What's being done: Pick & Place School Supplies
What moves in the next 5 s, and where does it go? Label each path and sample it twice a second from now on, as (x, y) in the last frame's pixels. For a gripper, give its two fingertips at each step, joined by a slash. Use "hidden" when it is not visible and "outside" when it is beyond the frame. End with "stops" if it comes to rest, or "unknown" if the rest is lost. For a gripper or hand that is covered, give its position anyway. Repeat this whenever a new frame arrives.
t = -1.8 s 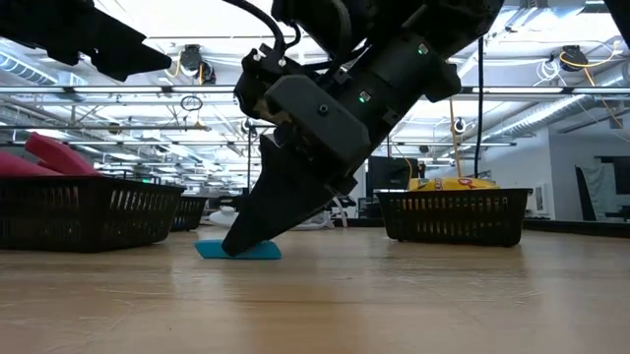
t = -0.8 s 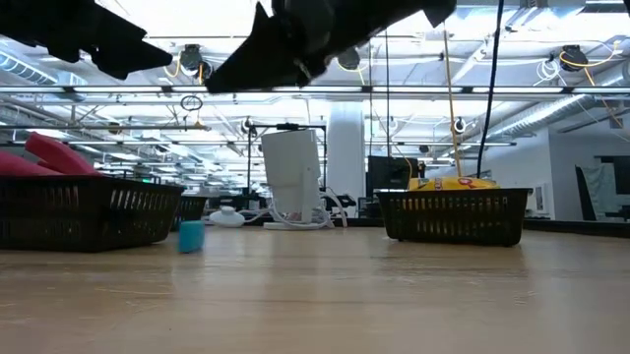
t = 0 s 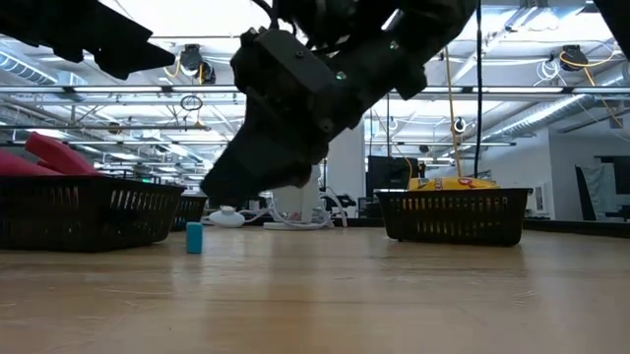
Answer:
teal eraser: (194, 238) (194, 238) (180, 241) (162, 244) (154, 245) (156, 242) (154, 235) (161, 243) stops
black basket with pink items: (85, 212) (85, 212) (85, 212) (85, 212) (85, 212) (83, 212) (76, 212) stops
robot's left gripper: (174, 57)/(151, 36) (173, 56)/(148, 36) (173, 55)/(148, 34) (173, 56)/(148, 35) (173, 56)/(148, 35) (173, 55)/(148, 34) (174, 56)/(150, 36) (174, 56)/(151, 35) (172, 57)/(146, 35) (195, 119)/(165, 111) (193, 188)/(150, 194)
robot's right gripper: (206, 186)/(213, 195) (190, 172)/(211, 193) (190, 208)/(215, 222) (151, 236)/(182, 248) (151, 242)/(182, 250) (170, 253)/(179, 253) (208, 251)/(208, 251) (210, 174)/(210, 174) (150, 200)/(171, 210) (245, 179)/(256, 169) (357, 135)/(359, 131)

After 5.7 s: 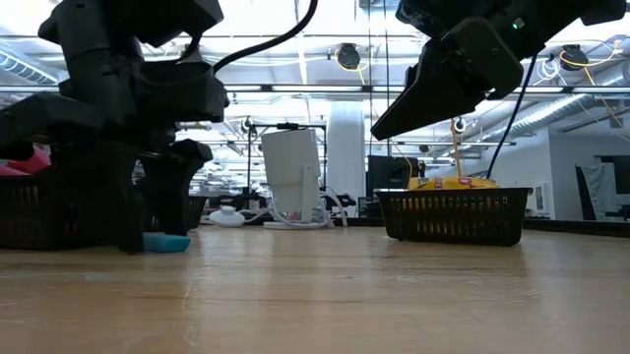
teal eraser: (161, 243) (167, 241) (196, 222) (229, 183) (183, 205) (149, 231) (144, 233) stops
black basket with pink items: (65, 211) (59, 211) (59, 211) (59, 211) (59, 211) (59, 211) (59, 211) (40, 212) (17, 213) (8, 213) (8, 213)
robot's left gripper: (179, 247)/(136, 260) (178, 252)/(171, 255) (213, 226)/(209, 229) (246, 185)/(245, 188) (224, 139)/(224, 139) (205, 164)/(205, 164) (195, 171)/(195, 171) (154, 195)/(155, 194) (97, 218)/(96, 218) (149, 212)/(152, 209) (131, 229)/(151, 221)
robot's right gripper: (375, 135)/(374, 132) (375, 135)/(374, 132) (373, 135)/(373, 133) (375, 138)/(374, 134) (384, 154)/(381, 147) (372, 140)/(369, 133) (360, 140)/(357, 137) (369, 136)/(364, 135) (380, 144)/(373, 144) (381, 145)/(374, 145) (391, 152)/(379, 146)

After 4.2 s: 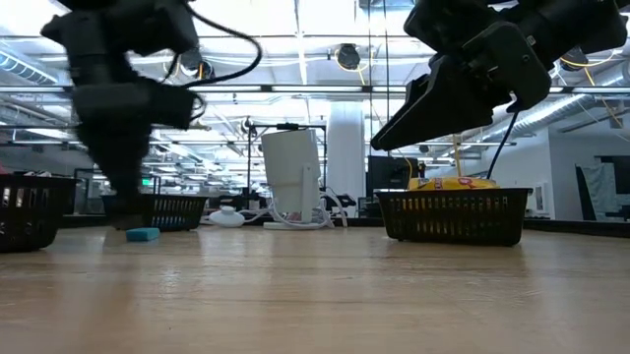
teal eraser: (143, 234) (143, 234) (143, 234) (146, 234) (158, 234) (171, 234) (181, 233) (181, 233) (181, 233) (181, 219) (174, 213)
robot's left gripper: (131, 213)/(131, 213) (144, 215)/(155, 208) (128, 244)/(149, 239) (136, 246)/(158, 242) (154, 243)/(158, 243) (160, 228)/(163, 228) (176, 199)/(176, 199) (182, 223)/(195, 217) (172, 250)/(185, 249) (166, 248)/(169, 249) (182, 198)/(182, 198)
robot's right gripper: (380, 144)/(373, 144) (383, 148)/(375, 146) (396, 150)/(381, 142) stops

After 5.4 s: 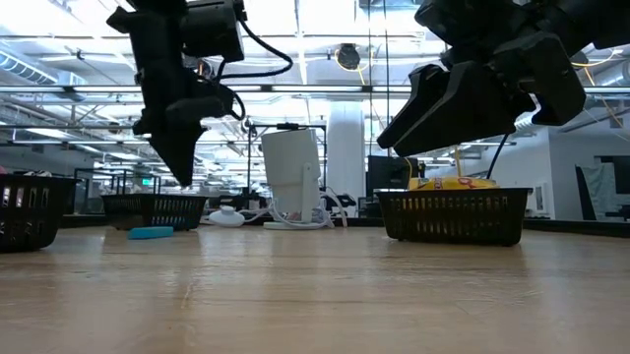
teal eraser: (151, 233) (151, 233) (151, 233) (151, 233) (151, 233) (150, 232) (154, 215) (161, 194) (165, 177) hidden hidden
robot's left gripper: (184, 185)/(184, 185) (156, 218)/(163, 217) (162, 223)/(178, 221) (146, 218)/(160, 222) (138, 249)/(154, 255) (135, 251)/(137, 252) (143, 222)/(145, 222) (166, 172)/(167, 173) (159, 180)/(160, 182) (152, 179)/(162, 188) (206, 134)/(213, 135)
robot's right gripper: (394, 149)/(380, 143) (398, 153)/(383, 146) (404, 153)/(387, 145) (407, 156)/(388, 147) (409, 159)/(390, 150) (409, 160)/(391, 151) (410, 161)/(392, 152) (409, 161)/(391, 152) (409, 161)/(391, 152) (409, 161)/(391, 152) (406, 114)/(388, 109)

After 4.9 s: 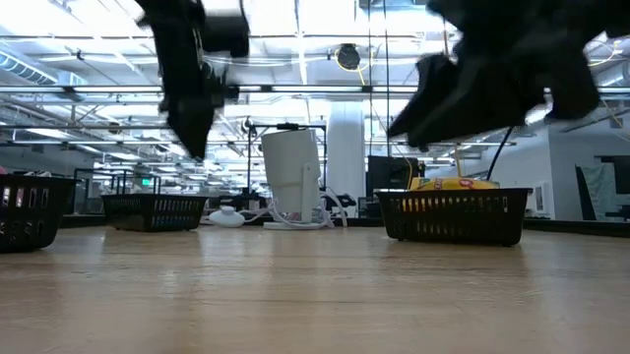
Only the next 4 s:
robot's left gripper: (186, 162)/(194, 168) outside (137, 3)/outside (147, 25)/outside outside (137, 36)/(93, 7) (147, 55)/(112, 35) (155, 85)/(124, 68) (169, 101)/(151, 88)
robot's right gripper: (405, 148)/(389, 138) outside outside/(507, 2) (531, 12)/(508, 34) (544, 9)/(516, 34) outside/(570, 31) (596, 24)/(549, 41) outside/(616, 17) outside/(580, 41)

